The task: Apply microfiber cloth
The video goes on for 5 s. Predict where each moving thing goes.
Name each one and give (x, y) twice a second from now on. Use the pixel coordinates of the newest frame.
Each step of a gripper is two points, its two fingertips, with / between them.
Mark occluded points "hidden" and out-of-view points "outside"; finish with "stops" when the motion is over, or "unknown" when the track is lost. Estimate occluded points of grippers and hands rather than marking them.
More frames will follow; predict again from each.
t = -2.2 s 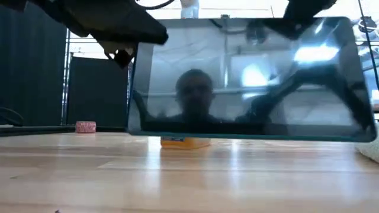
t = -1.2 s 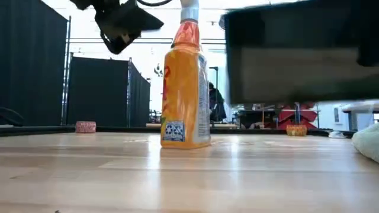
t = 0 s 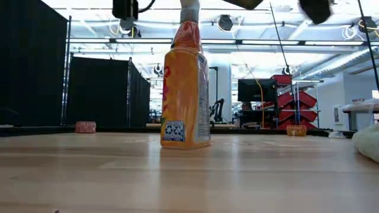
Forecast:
teal tablet: (240, 1) hidden hidden hidden (113, 47) (121, 73) (123, 79) (120, 55) (120, 38) (133, 47) (146, 52)
left gripper: outside outside outside outside (128, 30)/(121, 31) (143, 53)/(137, 53) (146, 54)/(139, 56) (139, 31)/(133, 33) (136, 14)/(130, 17) (148, 25)/(141, 28) (159, 30)/(153, 32)
right gripper: (319, 23)/(308, 13) (304, 20)/(294, 13) outside (246, 13)/(249, 7) (232, 43)/(232, 38) (216, 85)/(215, 80) (226, 83)/(225, 79) (266, 91)/(264, 77) (283, 80)/(283, 69) (221, 9)/(228, 33) (191, 14)/(205, 29)

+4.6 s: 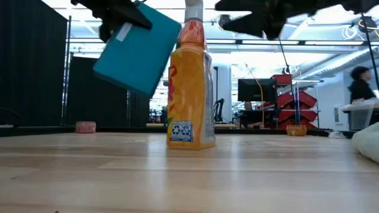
teal tablet: (137, 49) (148, 53) (161, 44) (158, 47) (153, 54) (141, 78) (131, 85) (124, 82) (118, 81) (120, 86) (118, 65)
orange Lysol spray bottle: (191, 77) (189, 77) (187, 77) (193, 77) (198, 77) (198, 77) (205, 77) (217, 77) (227, 76) stops
left gripper: (152, 27)/(145, 29) (161, 31)/(155, 33) (171, 24)/(164, 27) (167, 27)/(161, 29) (164, 33)/(158, 35) (162, 54)/(155, 55) (157, 59)/(151, 60) (152, 53)/(146, 55) (149, 50)/(143, 52) (156, 57)/(150, 58) (154, 41)/(147, 42)
right gripper: (216, 7)/(223, 27) (185, 15)/(200, 29) (181, 20)/(197, 34) (202, 10)/(211, 29) (219, 12)/(224, 31) (219, 58)/(231, 66) (231, 76)/(243, 80) (251, 75)/(259, 79) (265, 74)/(270, 79) (257, 78)/(262, 85) (265, 50)/(265, 67)

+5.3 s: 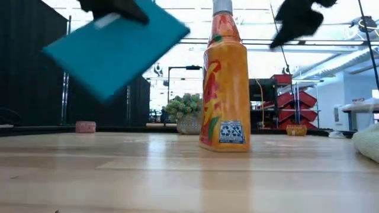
teal tablet: (115, 43) (129, 33) (152, 39) (176, 45) (197, 43) (212, 30) (202, 32) (187, 37) (164, 57) (142, 77) (128, 59)
orange Lysol spray bottle: (225, 75) (225, 75) (223, 75) (221, 75) (217, 75) (211, 75) (210, 71) (208, 76) (211, 76) (213, 76) (214, 76)
left gripper: (148, 21)/(142, 24) (153, 13)/(146, 15) (170, 18)/(164, 20) (187, 22)/(181, 24) (203, 20)/(197, 23) (217, 9)/(212, 12) (207, 13)/(202, 16) (190, 19)/(184, 22) (178, 34)/(172, 37) (165, 50)/(159, 51) (153, 34)/(146, 36)
right gripper: (275, 20)/(270, 47) (245, 3)/(243, 29) (232, 2)/(234, 25) (218, 1)/(225, 20) (209, 0)/(220, 16) (206, 0)/(218, 12) (221, 11)/(228, 20) (249, 28)/(247, 40) (244, 47)/(245, 59) (239, 66)/(243, 78) (244, 58)/(248, 75)

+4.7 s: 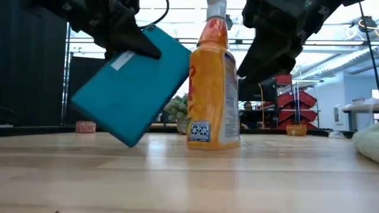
teal tablet: (133, 85) (125, 43) (124, 43) (124, 43) (127, 44) (142, 44) (175, 41) (208, 38) (229, 35) (232, 33) (213, 30)
orange Lysol spray bottle: (214, 76) (214, 76) (214, 76) (214, 76) (214, 76) (214, 76) (214, 76) (213, 75) (212, 75) (212, 75) (222, 75)
left gripper: (160, 56)/(154, 57) (148, 19)/(142, 21) (147, 18)/(141, 21) (147, 18)/(141, 20) (149, 20)/(143, 22) (161, 20)/(155, 22) (189, 18)/(183, 21) (216, 16)/(210, 19) (233, 14)/(228, 17) (237, 11)/(232, 14) (220, 10)/(214, 13)
right gripper: (237, 74)/(242, 86) (249, 47)/(251, 68) (257, 31)/(247, 61) (255, 0)/(250, 14) (229, 3)/(238, 19) (212, 5)/(228, 22) (208, 6)/(223, 22) (203, 6)/(218, 22) (200, 7)/(215, 21) (201, 9)/(216, 19) (211, 6)/(224, 17)

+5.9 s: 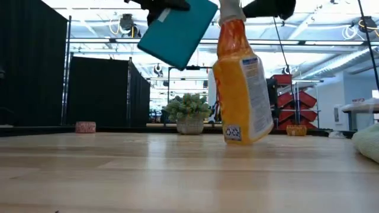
teal tablet: (178, 26) (174, 35) (136, 44) (68, 46) (101, 43) (118, 35) (117, 17) (107, 15) (112, 8) (128, 0) (127, 12)
orange Lysol spray bottle: (240, 73) (229, 74) (229, 74) (229, 74) (229, 74) (229, 74) (229, 74) (229, 74) (229, 74) (229, 74) (232, 74)
pale green microfiber cloth: (372, 143) (372, 143) (372, 143) (377, 143) (279, 62) (197, 27) (187, 28) (189, 15) hidden (204, 1) (145, 21)
left gripper: (189, 8)/(184, 11) (187, 16)/(181, 18) (160, 23)/(154, 25) (121, 12)/(116, 13) (138, 4)/(132, 5) (148, 0)/(142, 0) outside outside outside outside outside
right gripper: (230, 0)/(238, 13) (271, 46)/(274, 44) (310, 79)/(312, 53) outside outside outside (148, 27)/(157, 33) (184, 3)/(192, 7) outside outside (160, 0)/(169, 3)

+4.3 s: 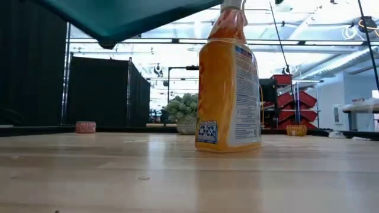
teal tablet: (121, 0) (129, 5) (131, 5) (128, 0) (119, 0) (110, 0) (94, 0) (77, 0) (60, 0) (64, 39) (68, 80)
pale green microfiber cloth: hidden (178, 10) (185, 9) hidden hidden hidden hidden hidden (278, 33) (292, 33) (307, 33)

